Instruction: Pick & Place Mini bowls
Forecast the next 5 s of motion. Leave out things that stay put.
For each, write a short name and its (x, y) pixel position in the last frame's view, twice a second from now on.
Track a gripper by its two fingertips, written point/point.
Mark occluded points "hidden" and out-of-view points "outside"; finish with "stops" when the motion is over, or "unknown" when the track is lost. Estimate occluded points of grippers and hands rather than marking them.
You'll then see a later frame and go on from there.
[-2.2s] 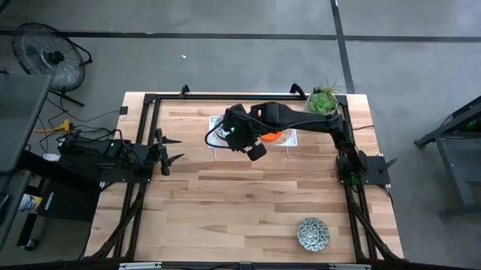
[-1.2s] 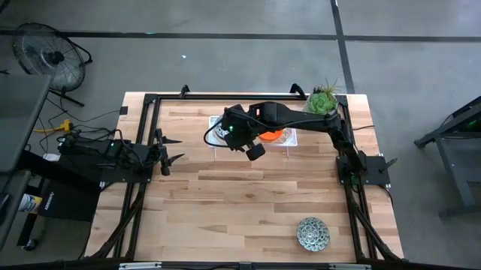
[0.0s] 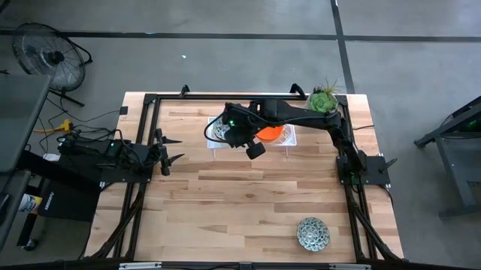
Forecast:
robot's right gripper: (235, 139)/(235, 139) (234, 140)/(234, 140) (235, 139)/(234, 138) (236, 141)/(232, 133) (238, 140)/(234, 132) (251, 149)/(248, 141) (260, 172)/(258, 162) (265, 196)/(266, 186) (280, 205)/(284, 196) (303, 218)/(307, 210) (321, 224)/(326, 217)

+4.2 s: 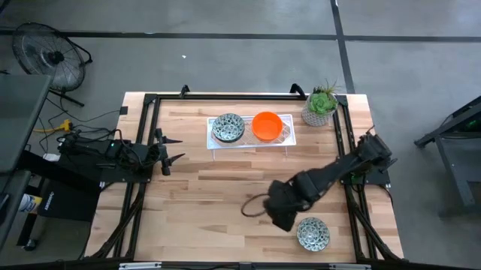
blue patterned bowl: (313, 234) (313, 234) (313, 234) (313, 235) (314, 237) (313, 240) (303, 233) (289, 221) (285, 218) (280, 215) (276, 208)
robot's left gripper: (183, 142)/(185, 153) (183, 142)/(185, 153) (183, 142)/(185, 153) (183, 142)/(185, 153) (183, 142)/(185, 153) (183, 142)/(185, 153) (183, 142)/(185, 153) (181, 138)/(184, 149) (187, 151)/(187, 163) (188, 160)/(185, 172) (200, 164)/(196, 177)
robot's right gripper: (287, 210)/(291, 202) (313, 220)/(317, 213) (323, 230)/(328, 223) (320, 232)/(325, 227) (322, 228)/(323, 227) (320, 232)/(320, 232) (312, 228)/(312, 228) (299, 215)/(299, 215) (293, 211)/(293, 211) (287, 208)/(287, 208) (282, 200)/(282, 200)

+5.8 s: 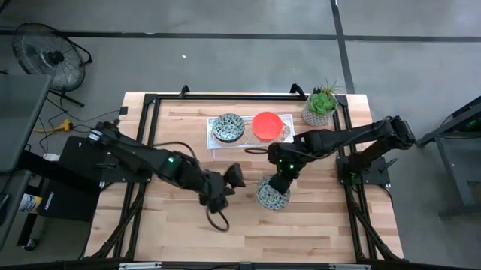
blue patterned bowl: (273, 193) (272, 188) (271, 183) (271, 180) (274, 182) (276, 185) (277, 188) stops
robot's left gripper: (244, 184)/(234, 191) (260, 184)/(250, 185) (261, 186)/(251, 186) (262, 182)/(251, 182) (258, 183)/(247, 181) (258, 184)/(247, 180) (261, 182)/(251, 177) (262, 178)/(251, 173) (265, 186)/(255, 181) (270, 192)/(260, 187) (271, 195)/(261, 191)
robot's right gripper: (278, 186)/(278, 186) (276, 175)/(276, 175) (277, 175)/(277, 175) (278, 174)/(278, 174) (281, 176)/(281, 176) (281, 178)/(281, 178) stops

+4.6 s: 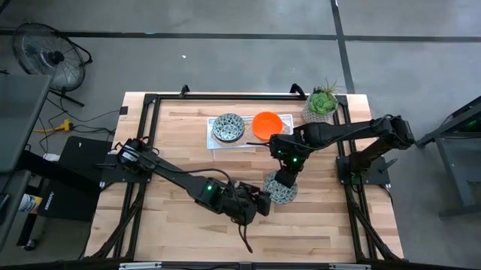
blue patterned bowl: (280, 187) (279, 188) (278, 188) (278, 187) (277, 188) (277, 188) (276, 185) (273, 173) (254, 143) (246, 121) (242, 117)
robot's left gripper: (270, 193)/(260, 188) (271, 193)/(261, 190) (266, 187)/(264, 187) (264, 185)/(263, 185) (263, 184)/(262, 184) (264, 183)/(264, 183) (263, 181)/(263, 181) (259, 172)/(259, 172) (237, 145)/(237, 145) (233, 129)/(233, 129) (232, 126)/(232, 126)
robot's right gripper: (285, 181)/(285, 181) (282, 181)/(282, 181) (282, 181)/(282, 181) (282, 180)/(282, 180) (281, 180)/(281, 180) (276, 182)/(277, 179) (277, 164)/(278, 162) (297, 149)/(298, 147) stops

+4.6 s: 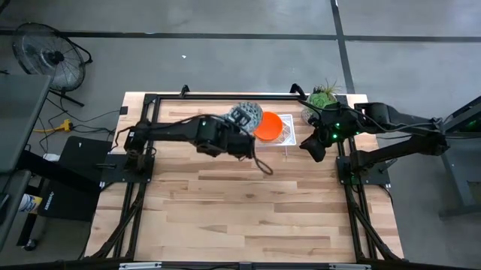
blue patterned bowl: (245, 118) (242, 117) (238, 117) (226, 118) (214, 119) (222, 118) (228, 123) stops
robot's left gripper: (233, 126)/(233, 126) (232, 127)/(232, 127) (232, 129)/(232, 129) (228, 121)/(228, 121) (204, 127)/(204, 127) (209, 126)/(209, 126) (216, 130)/(216, 130) (217, 131)/(217, 131) (218, 130)/(218, 130) (219, 130)/(217, 131) (220, 126)/(215, 129)

